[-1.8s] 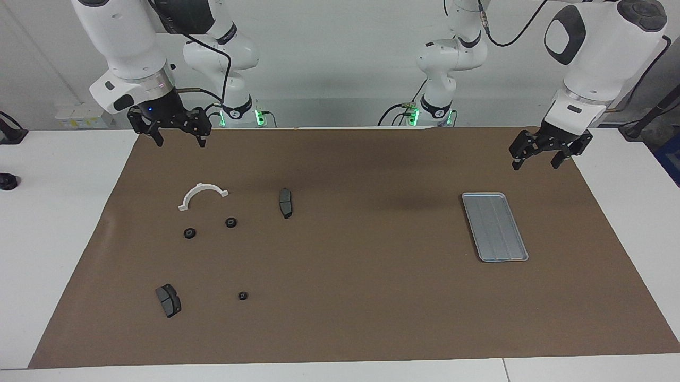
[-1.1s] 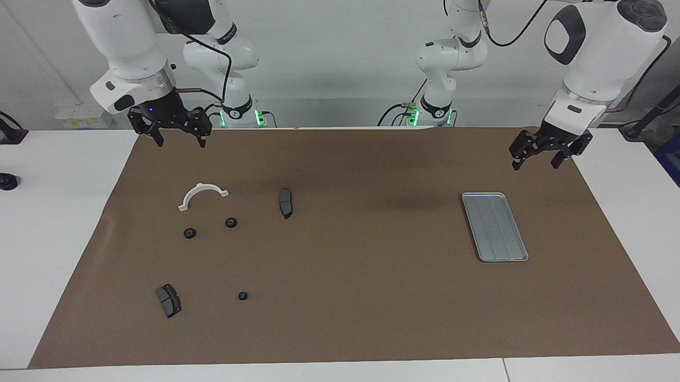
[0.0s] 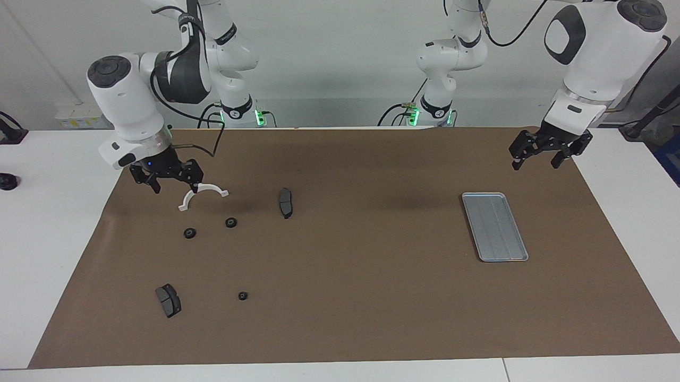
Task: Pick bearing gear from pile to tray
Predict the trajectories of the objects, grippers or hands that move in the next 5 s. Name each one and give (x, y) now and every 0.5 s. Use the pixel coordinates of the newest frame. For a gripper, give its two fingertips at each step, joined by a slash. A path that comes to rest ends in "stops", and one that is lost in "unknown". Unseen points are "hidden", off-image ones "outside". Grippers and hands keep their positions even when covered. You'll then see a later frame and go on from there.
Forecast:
black bearing gear: (190, 232) (190, 232) (190, 232) (190, 232) (196, 231) (244, 224) (294, 216) (340, 216) (376, 217) stops
robot's left gripper: (520, 166)/(556, 164) (520, 166)/(556, 164) (519, 166)/(556, 164) (519, 166)/(556, 164) (519, 166)/(556, 164) (519, 166)/(555, 164) (520, 166)/(556, 164) (522, 166)/(558, 163) (521, 166)/(557, 164) (507, 169)/(541, 166) (438, 193)/(471, 189)
robot's right gripper: (161, 196)/(195, 196) (170, 227)/(201, 226) (172, 234)/(201, 233) (182, 236)/(193, 236) (190, 233)/(201, 232) (256, 222)/(267, 223) (320, 213)/(331, 215) (365, 217)/(375, 220) (374, 214)/(384, 216) (364, 211)/(389, 216) (310, 209)/(340, 216)

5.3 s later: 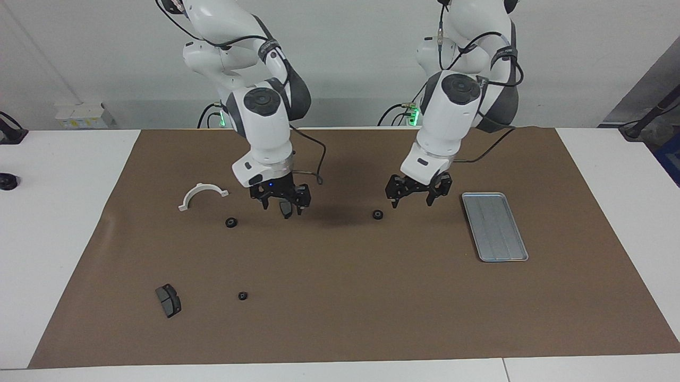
black bearing gear: (377, 214) (377, 214) (377, 214) (377, 214) (377, 214) (407, 225) (459, 222) (497, 218) stops
black bearing gear: (231, 223) (231, 223) (231, 223) (231, 223) (231, 223) (242, 221) (285, 217) (341, 210) (364, 214) (371, 217) (371, 218)
robot's left gripper: (397, 206)/(429, 204) (366, 209)/(394, 209) (365, 217)/(388, 217) (369, 217)/(384, 217) (372, 217)/(382, 217) (404, 228)/(415, 227) (471, 224)/(482, 223) (497, 217)/(507, 217) (493, 211)/(508, 211) (485, 217)/(514, 219) (442, 231)/(472, 230)
robot's right gripper: (266, 208)/(297, 212) (218, 221)/(249, 221) (215, 225)/(244, 224) (221, 225)/(242, 224) (224, 225)/(234, 225) (236, 223)/(247, 223) (292, 216)/(303, 217) (343, 213)/(354, 214) (367, 218)/(378, 220) (366, 218)/(377, 220) (344, 221)/(372, 227)

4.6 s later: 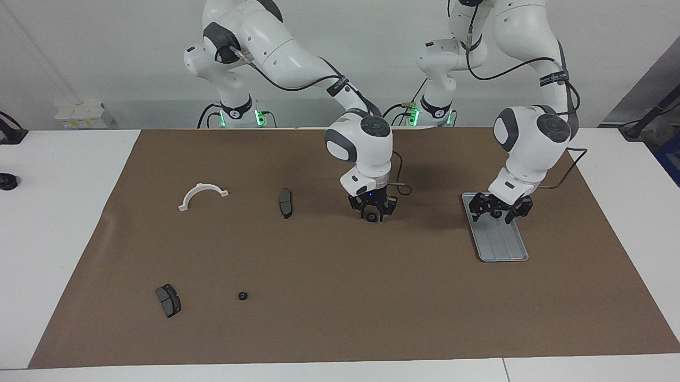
black bearing gear: (371, 218) (371, 218) (371, 218) (371, 218) (371, 218) (371, 218) (386, 224) (436, 226) (490, 225) (486, 220) (482, 216)
small black bearing gear: (242, 296) (242, 296) (242, 296) (242, 296) (242, 296) (242, 296) (242, 296) (259, 287) (281, 276) (347, 240) (366, 226)
robot's left gripper: (477, 220)/(507, 222) (417, 233)/(447, 233) (369, 223)/(396, 224) (364, 219)/(386, 220) (366, 221)/(382, 222) (367, 221)/(377, 221) (397, 232)/(408, 232) (468, 240)/(479, 240) (489, 226)/(500, 227) (485, 220)/(496, 221) (480, 214)/(490, 216)
robot's right gripper: (363, 218)/(380, 221) (326, 226)/(355, 232) (255, 245)/(288, 248) (218, 269)/(252, 268) (221, 293)/(253, 290) (224, 300)/(252, 297) (232, 301)/(249, 299) (239, 300)/(247, 299) (275, 279)/(283, 279) (343, 243)/(351, 244) (367, 226)/(374, 227)

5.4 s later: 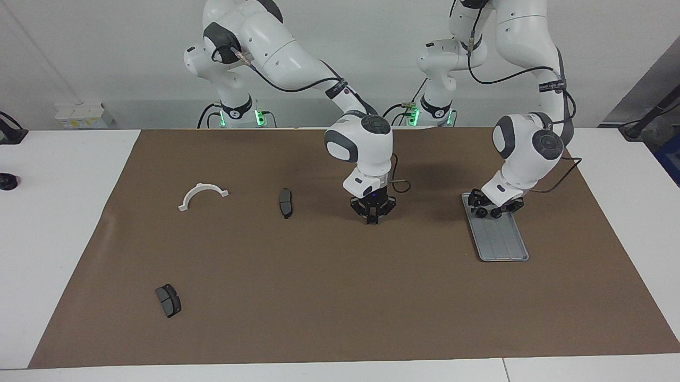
small black bearing gear: (372, 219) (371, 219) (371, 219) (371, 219) (371, 219) (371, 219) (374, 220) (404, 231) (451, 235) (500, 234) (514, 233)
robot's left gripper: (475, 212)/(497, 215) (463, 218)/(492, 220) (411, 223)/(437, 223) (363, 215)/(387, 216) (362, 219)/(382, 220) (363, 220)/(378, 221) (368, 221)/(375, 221) (404, 234)/(412, 234) (480, 238)/(487, 237) (501, 234)/(510, 234) (494, 231)/(524, 231)
robot's right gripper: (368, 223)/(375, 223) (356, 218)/(382, 218) (313, 206)/(346, 211) (266, 186)/(301, 191) (193, 162)/(231, 166) (178, 157)/(215, 161) (176, 158)/(214, 161) (172, 156)/(210, 157) stops

